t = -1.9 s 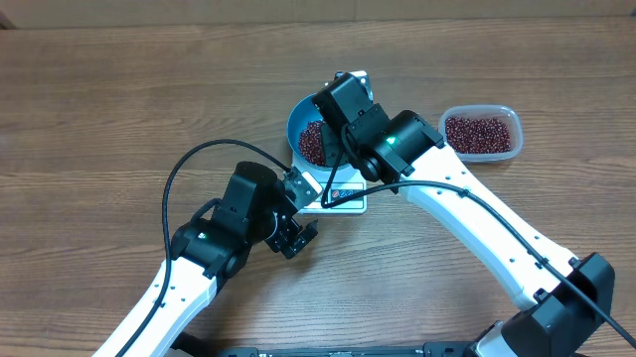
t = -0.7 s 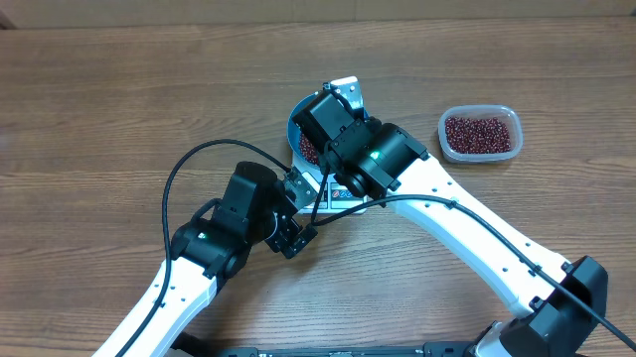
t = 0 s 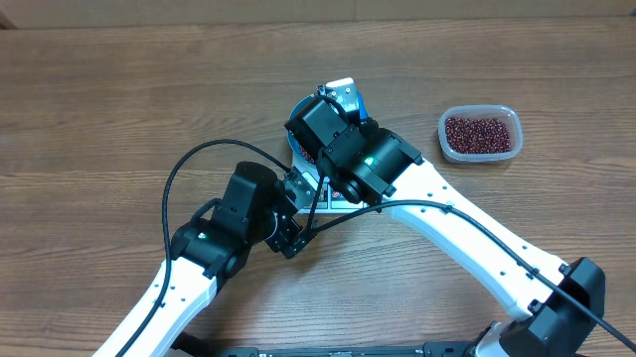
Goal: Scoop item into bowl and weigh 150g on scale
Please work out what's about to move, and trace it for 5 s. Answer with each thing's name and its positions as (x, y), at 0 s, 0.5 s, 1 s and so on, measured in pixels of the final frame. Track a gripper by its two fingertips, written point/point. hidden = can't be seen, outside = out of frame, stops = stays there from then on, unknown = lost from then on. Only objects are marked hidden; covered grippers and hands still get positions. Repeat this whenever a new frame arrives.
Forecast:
blue measuring scoop: (347, 111) (347, 110) hidden hidden (476, 119) (484, 123) (490, 128) (491, 132) (493, 135) stops
robot's right gripper: (347, 135)/(347, 135) (348, 133)/(348, 133) (366, 112)/(366, 112) (460, 97)/(460, 97) (482, 105)/(482, 105) (481, 114)/(481, 114) (484, 118)/(484, 118) (476, 117)/(476, 117) (495, 121)/(495, 121) (492, 133)/(492, 133) (488, 134)/(488, 134)

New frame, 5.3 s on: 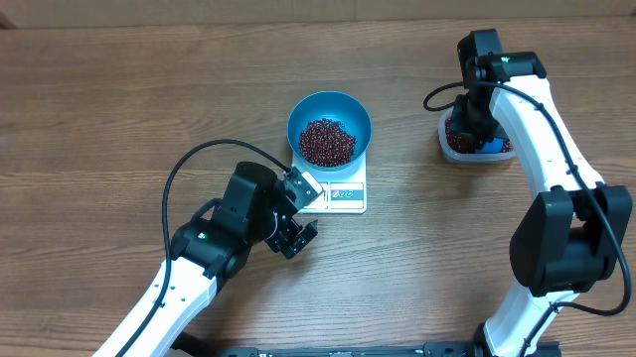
blue measuring scoop: (490, 139) (478, 139) (470, 140) (467, 139) (469, 137) (471, 135) (474, 133) (479, 132) (480, 132) (484, 132) (489, 130)
robot's right gripper: (479, 135)/(479, 135) (466, 137)/(466, 137) (456, 137)/(456, 137) (460, 133)/(460, 133) (465, 132)/(465, 132) (472, 132)/(472, 132) (481, 133)/(481, 133) (492, 134)/(492, 134) (491, 135)/(491, 135) (501, 140)/(501, 140) (505, 136)/(505, 136)

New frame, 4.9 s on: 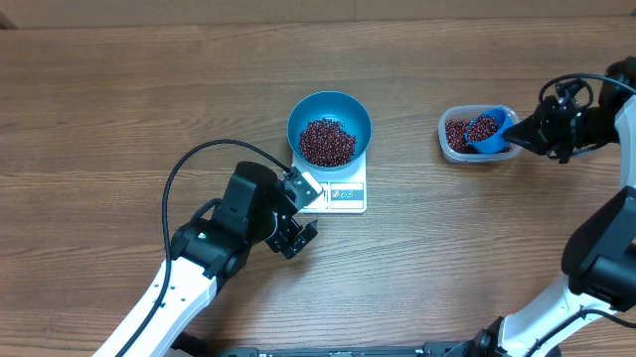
blue measuring scoop: (490, 131) (487, 127) (475, 113) (434, 100) (394, 87) (359, 97) (347, 111) (343, 116) (346, 115) stops
robot's right gripper: (505, 136)/(505, 136) (505, 132)/(505, 132) (498, 123)/(498, 123) (492, 108)/(492, 108) (423, 95)/(423, 95) (374, 109)/(374, 109) (360, 122)/(360, 122) (355, 123)/(355, 123) stops

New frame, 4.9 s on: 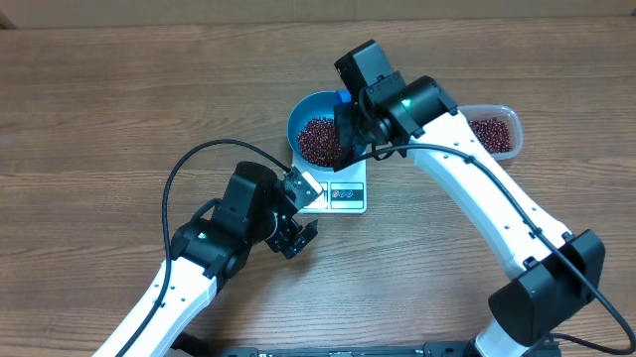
robot's right gripper: (354, 125)/(354, 125) (347, 128)/(347, 128) (349, 127)/(349, 127) (349, 128)/(349, 128) (348, 128)/(348, 128) (353, 126)/(353, 126) (348, 127)/(348, 127) (372, 111)/(372, 111) (468, 106)/(468, 106) (497, 118)/(497, 118) (482, 118)/(482, 118)

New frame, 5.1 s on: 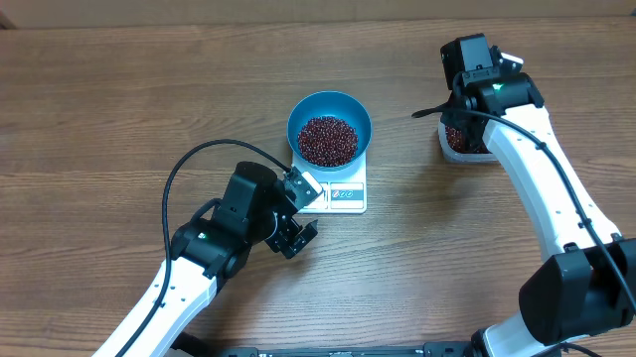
blue measuring scoop: hidden (473, 142) (469, 142) (469, 139) (470, 136) (470, 133) (478, 131) (480, 130) (486, 116) (480, 94) (422, 87)
robot's right gripper: (481, 118)/(481, 118) (472, 137)/(472, 137) (457, 142)/(457, 142) (452, 146)/(452, 146) (466, 144)/(466, 144) (462, 138)/(462, 138) (484, 139)/(484, 139) (492, 139)/(492, 139) (495, 133)/(495, 133) (499, 114)/(499, 114) (423, 105)/(423, 105)

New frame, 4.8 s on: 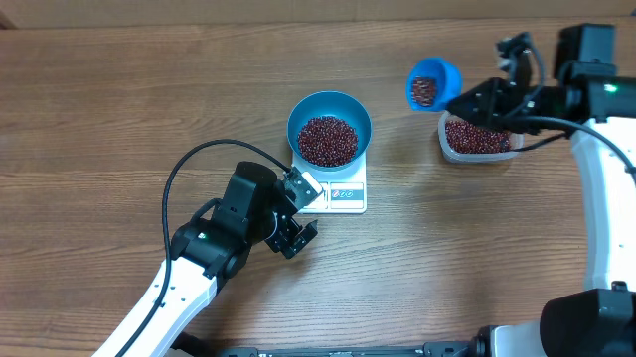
blue measuring scoop: (435, 85) (402, 88) (369, 92) (365, 90) (363, 89) (363, 89) (364, 89) (364, 89) (362, 92) (367, 88) (396, 62)
robot's right gripper: (452, 107)/(452, 107) (386, 115)/(387, 115) (370, 121)/(370, 121) (375, 116)/(375, 116) (374, 115)/(374, 115) (374, 115)/(374, 115) (374, 115)/(374, 115) (374, 115)/(374, 115) (374, 115)/(374, 115) (377, 111)/(377, 111) (412, 82)/(412, 82)

